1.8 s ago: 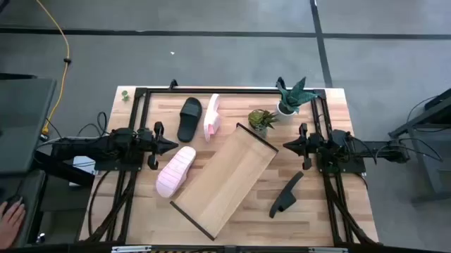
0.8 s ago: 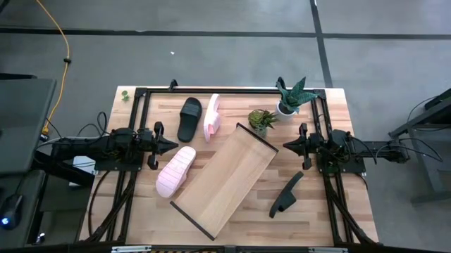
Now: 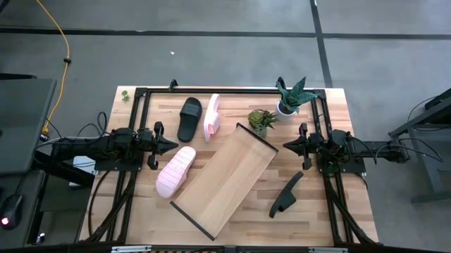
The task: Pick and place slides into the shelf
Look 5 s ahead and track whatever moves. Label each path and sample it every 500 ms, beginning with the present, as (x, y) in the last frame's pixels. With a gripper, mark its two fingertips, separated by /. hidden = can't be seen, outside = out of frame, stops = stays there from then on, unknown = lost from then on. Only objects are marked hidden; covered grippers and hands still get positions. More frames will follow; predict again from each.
robot's right gripper: (283, 145)/(283, 145) (283, 145)/(283, 145) (283, 145)/(283, 145) (283, 145)/(283, 145) (283, 145)/(283, 145) (283, 145)/(283, 145) (293, 139)/(293, 139) (295, 147)/(295, 146) (298, 155)/(297, 155) (304, 168)/(303, 169) (300, 181)/(300, 181)

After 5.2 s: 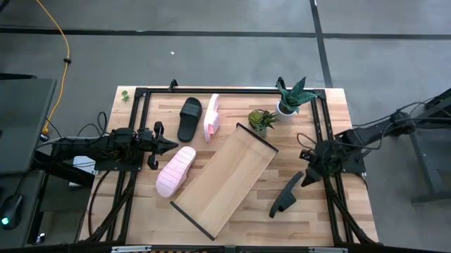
black slide sandal: (285, 195) (285, 195) (285, 195) (285, 197) (283, 199) (281, 200) (278, 203) (275, 206) (270, 205) (264, 196) (257, 188)
robot's right gripper: (302, 187)/(303, 186) (297, 193)/(299, 190) (293, 197)/(295, 192) (290, 201)/(292, 196) (287, 206)/(288, 200) (285, 205)/(285, 203) (283, 208)/(283, 208) (282, 213)/(282, 213) (276, 204)/(276, 204) (270, 192)/(270, 192) (266, 184)/(266, 184)

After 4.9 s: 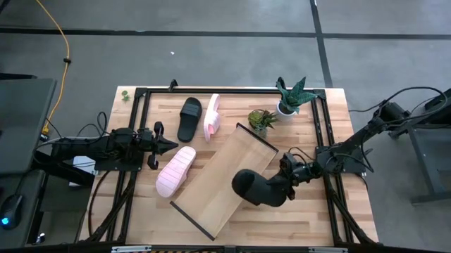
black slide sandal: (259, 188) (247, 188) (235, 187) (225, 188) (217, 194) (209, 199) (204, 201) (205, 199) (206, 194) (208, 189) (209, 185)
robot's right gripper: (266, 184)/(266, 184) (261, 177)/(261, 177) (244, 181)/(244, 181) (224, 187)/(224, 187) (214, 189)/(214, 189) (206, 197)/(206, 197) (206, 199)/(206, 199) (205, 197)/(206, 199) (205, 196)/(207, 201) (204, 193)/(205, 195) (215, 186)/(218, 184)

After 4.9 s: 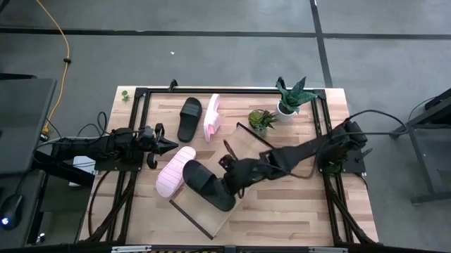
black slide sandal: (209, 185) (209, 185) (209, 185) (209, 185) (209, 185) (209, 185) (206, 189) (203, 195) (200, 200) stops
robot's left gripper: (178, 146)/(178, 146) (178, 146)/(178, 146) (177, 144)/(177, 144) (170, 150)/(170, 150) (177, 160)/(180, 162) (187, 164)/(190, 167) (191, 164)/(192, 166) (189, 168)/(189, 169) (184, 176)/(185, 176) (185, 177)/(185, 177) (182, 179)/(183, 179)
robot's right gripper: (209, 193)/(211, 192) (223, 169)/(225, 165) (230, 157)/(231, 153) (232, 166)/(233, 162) (233, 168)/(234, 164) (235, 169)/(236, 165) (236, 170)/(237, 165) (237, 169)/(239, 165) (238, 167)/(239, 162) stops

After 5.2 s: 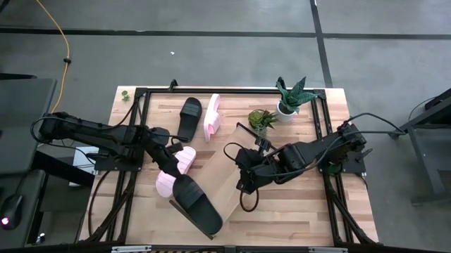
robot's left gripper: (182, 180)/(182, 180) (179, 181)/(180, 182) (181, 178)/(182, 180) (184, 164)/(185, 166) (189, 136)/(192, 136) (179, 104)/(183, 109) (181, 106)/(184, 109) (186, 107)/(187, 109) (187, 114)/(188, 117) (191, 121)/(192, 124) (191, 113)/(192, 124)

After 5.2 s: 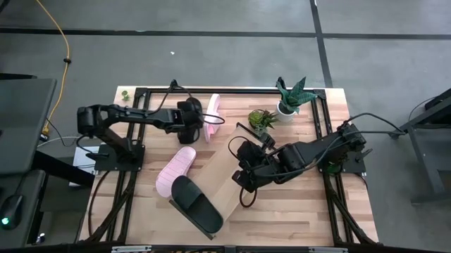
black slide sandal: (190, 121) (190, 121) (189, 120) (190, 120) (190, 118) (190, 117) (189, 114) (185, 104) (186, 107) (191, 120) (195, 133)
robot's left gripper: (191, 115)/(192, 127) (192, 111)/(193, 121) (188, 106)/(189, 115) (193, 109)/(193, 117) (192, 110)/(193, 115) (190, 112)/(190, 112) (186, 111)/(186, 111) (185, 98)/(185, 98) (178, 93)/(178, 93) (187, 111)/(187, 111) (193, 120)/(193, 120)
robot's right gripper: (238, 155)/(240, 152) (235, 160)/(237, 156) (233, 162)/(236, 159) (234, 162)/(236, 158) (234, 162)/(236, 158) (233, 160)/(236, 157) (233, 159)/(236, 156) (236, 151)/(239, 148) (240, 145)/(243, 142) (222, 154)/(229, 147) (211, 151)/(220, 144)

